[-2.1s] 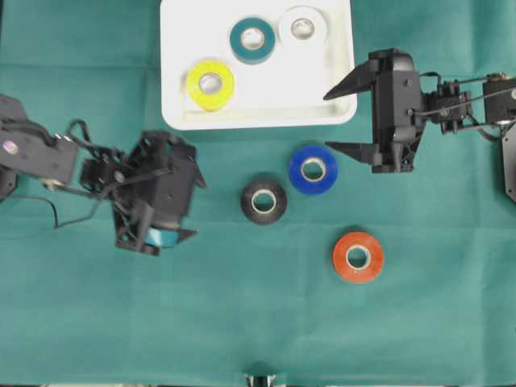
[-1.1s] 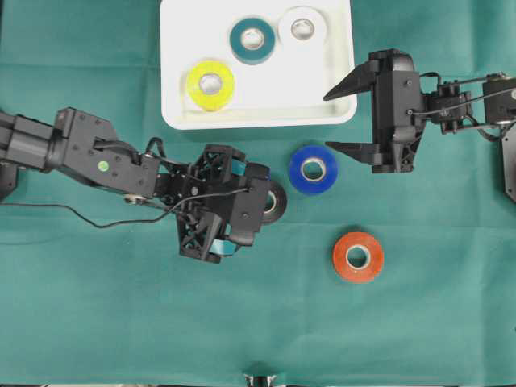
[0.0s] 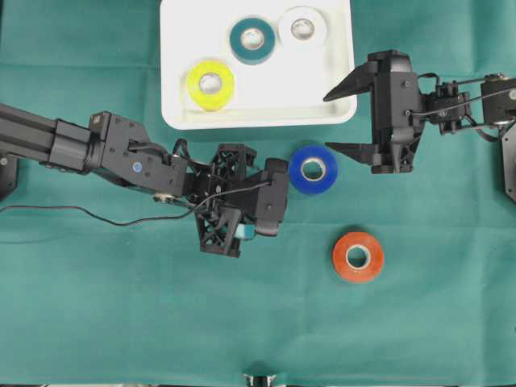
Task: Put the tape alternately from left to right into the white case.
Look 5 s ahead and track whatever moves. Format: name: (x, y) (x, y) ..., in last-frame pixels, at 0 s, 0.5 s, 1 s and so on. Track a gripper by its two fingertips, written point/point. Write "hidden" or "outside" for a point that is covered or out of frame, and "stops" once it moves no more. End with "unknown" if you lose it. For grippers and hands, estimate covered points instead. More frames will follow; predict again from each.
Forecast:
black tape roll: hidden hidden hidden (252, 191) (256, 136) (260, 94) hidden hidden hidden (260, 89) (260, 89)
robot's left gripper: (263, 200)/(258, 228) (261, 211)/(259, 223) (259, 218)/(257, 231) (252, 217)/(249, 230) (259, 150)/(257, 163) (265, 98)/(265, 111) (266, 87)/(265, 100) (266, 86)/(265, 100) (266, 68)/(265, 118) (265, 83)/(262, 134) (240, 114)/(233, 165)

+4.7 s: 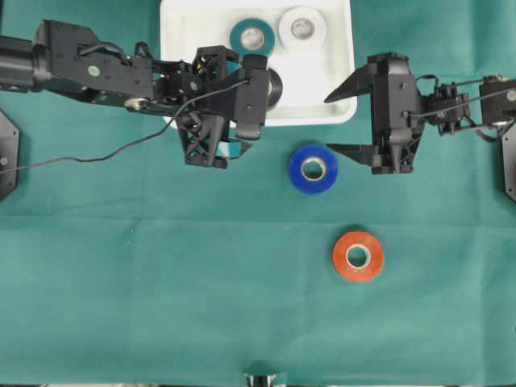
robot's left gripper: (258, 96)/(253, 147) (228, 122)/(222, 173) (209, 144)/(202, 196) (192, 146)/(186, 198) stops
robot's right gripper: (330, 150)/(332, 101) (330, 151)/(331, 102) (330, 151)/(332, 103) (330, 151)/(332, 103) (330, 152)/(332, 103) (343, 188)/(339, 139) (369, 235)/(358, 186) (374, 246)/(361, 198) (363, 259)/(351, 213) (356, 264)/(346, 219) (353, 255)/(347, 227)

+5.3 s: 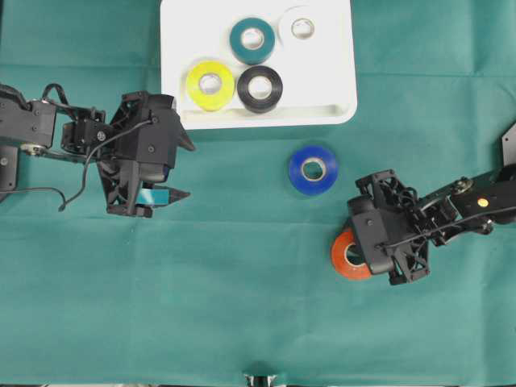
red tape roll: (356, 254) (351, 244) (345, 234) (339, 203) (333, 141) (327, 88) (325, 77) (318, 77) (308, 77) (308, 79) (309, 81)
robot's right gripper: (351, 244)/(350, 239) (349, 245)/(348, 240) (351, 241)/(349, 235) (331, 190)/(331, 185) (323, 123)/(325, 118) (332, 70)/(334, 66) (329, 63)/(331, 59) (329, 63)/(331, 58) (323, 85)/(344, 44) (336, 90)/(357, 49) (368, 120)/(383, 75)

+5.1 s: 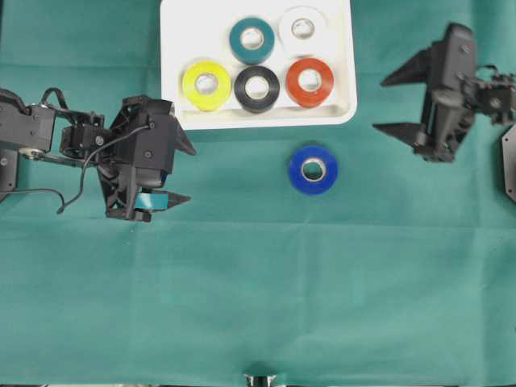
robot's left gripper: (195, 149)/(188, 201) (199, 148)/(192, 201) (215, 145)/(208, 200) (226, 143)/(220, 199) (278, 158)/(266, 209) (308, 166)/(295, 214) (316, 170)/(303, 217) (318, 173)/(305, 219) (315, 185)/(309, 207) (315, 189)/(311, 202) (312, 185)/(308, 200)
robot's right gripper: (374, 127)/(386, 82) (388, 151)/(395, 103) stops

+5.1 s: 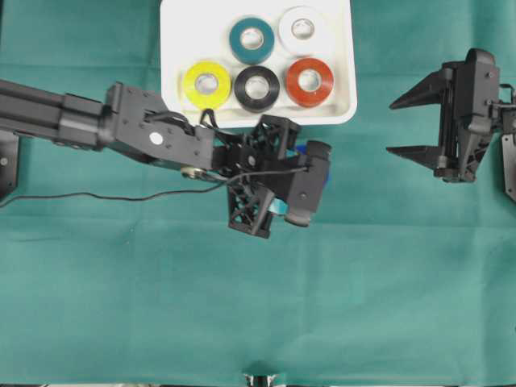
blue tape roll: (305, 169) (271, 150) (230, 91) (206, 45) (201, 36) (199, 39) (200, 42) stops
robot's left gripper: (308, 184)/(303, 199) (273, 159)/(270, 174) (235, 102)/(234, 117) (212, 53)/(214, 68) (207, 41)/(209, 55) (204, 38)/(208, 61) (200, 26)/(210, 76) (201, 44)/(207, 95) (193, 92)/(193, 146) (180, 126)/(178, 179) (173, 126)/(170, 180)

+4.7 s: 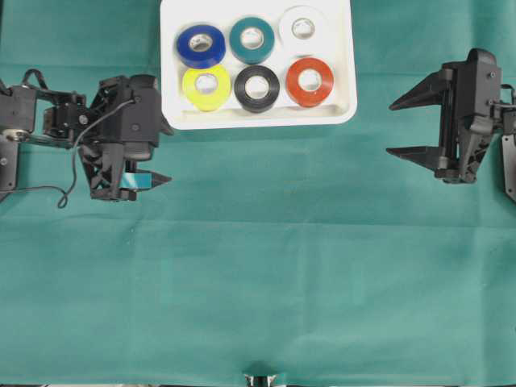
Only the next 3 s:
robot's left gripper: (173, 128)/(170, 182) (173, 125)/(170, 180) (147, 123)/(143, 179) (111, 115)/(106, 174) (85, 111)/(80, 171) (77, 110)/(71, 170) (76, 113)/(71, 172)
robot's right gripper: (390, 154)/(397, 107) (392, 155)/(398, 108) (396, 155)/(402, 107) (413, 154)/(418, 105) (428, 153)/(431, 104) (432, 154)/(436, 106) (437, 157)/(441, 109)

